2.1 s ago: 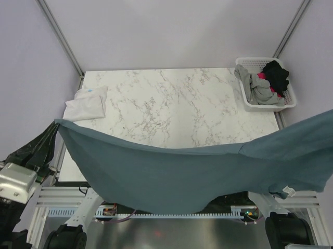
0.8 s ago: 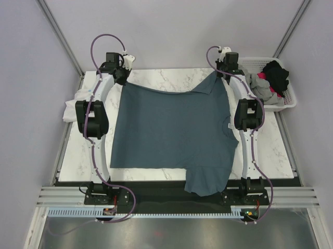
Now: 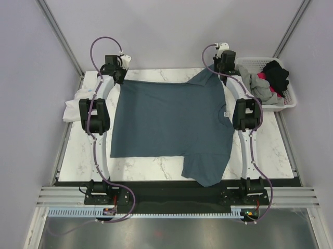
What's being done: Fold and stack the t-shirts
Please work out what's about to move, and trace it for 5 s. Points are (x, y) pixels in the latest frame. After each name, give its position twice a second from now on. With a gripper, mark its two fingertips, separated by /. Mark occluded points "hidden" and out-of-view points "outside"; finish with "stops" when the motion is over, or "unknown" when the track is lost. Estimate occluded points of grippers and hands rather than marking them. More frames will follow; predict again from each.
blue-grey t-shirt: (175, 121) (175, 124) (174, 126) (174, 129) (174, 131) stops
robot's left gripper: (121, 79)/(121, 79) (116, 78)/(116, 78) (120, 91)/(120, 91) (118, 92)/(118, 92) (118, 101)/(118, 101) (115, 108)/(116, 108) (113, 110)/(116, 111) (119, 115)/(123, 116) (123, 119)/(126, 118) stops
robot's right gripper: (216, 65)/(216, 65) (217, 65)/(217, 65) (217, 87)/(217, 87) (221, 86)/(221, 86) (221, 99)/(221, 99) (220, 106)/(220, 106) (217, 104)/(226, 102) (207, 110)/(210, 108) (201, 121)/(204, 119) (201, 119)/(205, 117) (201, 115)/(204, 112)

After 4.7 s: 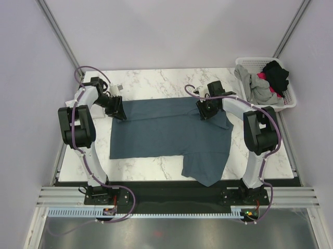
robot's right gripper: (201, 119)/(205, 117) (198, 116)/(201, 114) (197, 123)/(200, 120) (198, 121)/(201, 118) (200, 121)/(203, 119) (202, 118)/(205, 116) (202, 117)/(202, 117) (189, 121)/(189, 121) (194, 117)/(199, 114) (218, 120)/(222, 121) (221, 124)/(225, 125)

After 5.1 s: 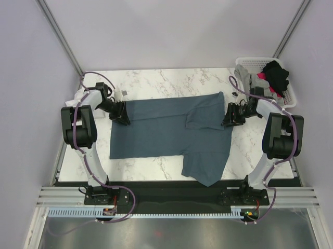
blue-grey t-shirt: (174, 132) (174, 132) (174, 132) (174, 132) (174, 132) (174, 132) (174, 132) (175, 128) (177, 122) (178, 119) (178, 119)
robot's left gripper: (127, 124)/(130, 124) (128, 126)/(131, 125) (129, 126)/(132, 126) (129, 126)/(132, 126) (129, 126)/(132, 126) (128, 123)/(131, 123) (127, 117)/(130, 117) (124, 111)/(127, 111) (128, 104)/(131, 105) (131, 105)/(134, 106) (125, 112)/(138, 121)
robot's right gripper: (221, 125)/(226, 126) (221, 128)/(225, 128) (221, 127)/(224, 127) (222, 127)/(222, 127) (221, 124)/(221, 124) (224, 116)/(227, 117) (218, 104)/(221, 104) (215, 102)/(219, 102) (216, 93)/(220, 93) (218, 94)/(223, 93) (215, 111)/(225, 100)

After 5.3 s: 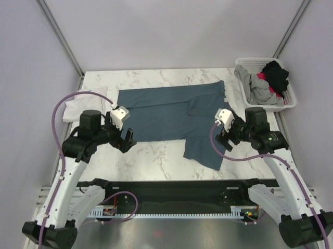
robot's left gripper: (123, 130)/(136, 141) (119, 135)/(132, 146) (117, 133)/(131, 143) (115, 129)/(129, 138) (114, 128)/(128, 137) (114, 127)/(128, 136) (110, 130)/(125, 135) (111, 139)/(123, 142) (111, 141)/(121, 143) (115, 141)/(117, 141) (117, 137)/(117, 137)
robot's right gripper: (217, 141)/(225, 125) (226, 167)/(225, 152) (221, 167)/(219, 154) (217, 172)/(214, 158) (218, 172)/(215, 161) (218, 173)/(216, 166) (216, 168)/(216, 168) (214, 161)/(214, 161) (213, 158)/(213, 158) (213, 157)/(213, 157) (216, 148)/(216, 148)

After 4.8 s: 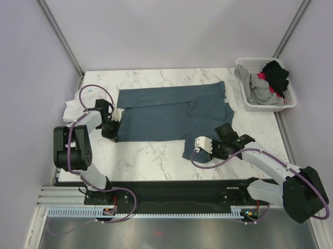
blue-grey t-shirt: (178, 118) (177, 111) (177, 104) (178, 101) (178, 101) (177, 102) (177, 102) (177, 103) stops
robot's left gripper: (117, 141)/(117, 141) (117, 123)/(117, 123) (118, 104)/(118, 104) (120, 98)/(120, 98) (113, 101)/(120, 102) (115, 107)/(121, 107) (117, 111)/(121, 111) (121, 117)/(121, 117) (114, 114)/(121, 115) (115, 102)/(122, 103) (118, 103)/(120, 104)
robot's right gripper: (215, 155)/(215, 155) (215, 122)/(215, 122) (213, 86)/(213, 86) (211, 70)/(211, 70) (210, 74)/(214, 69) (205, 71)/(213, 66) (193, 88)/(200, 84) (196, 100)/(203, 98) stops

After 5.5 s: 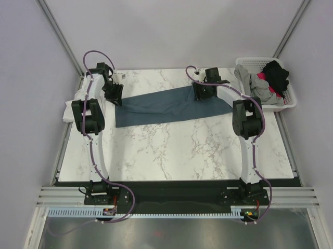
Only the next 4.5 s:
robot's left gripper: (118, 105)/(122, 105) (120, 105)/(120, 105) (114, 100)/(123, 105) (116, 99)/(123, 104) (118, 103)/(123, 106) (122, 107)/(122, 107) (120, 109)/(120, 109) (117, 108)/(117, 108) (108, 104)/(118, 108) (121, 100)/(131, 102)
robot's right gripper: (195, 99)/(202, 97) (195, 99)/(203, 96) (196, 99)/(203, 97) (196, 100)/(203, 97) (196, 100)/(203, 97) (196, 100)/(204, 96) (198, 98)/(206, 95) (200, 97)/(207, 94) (201, 95)/(209, 92) (203, 89)/(214, 87)

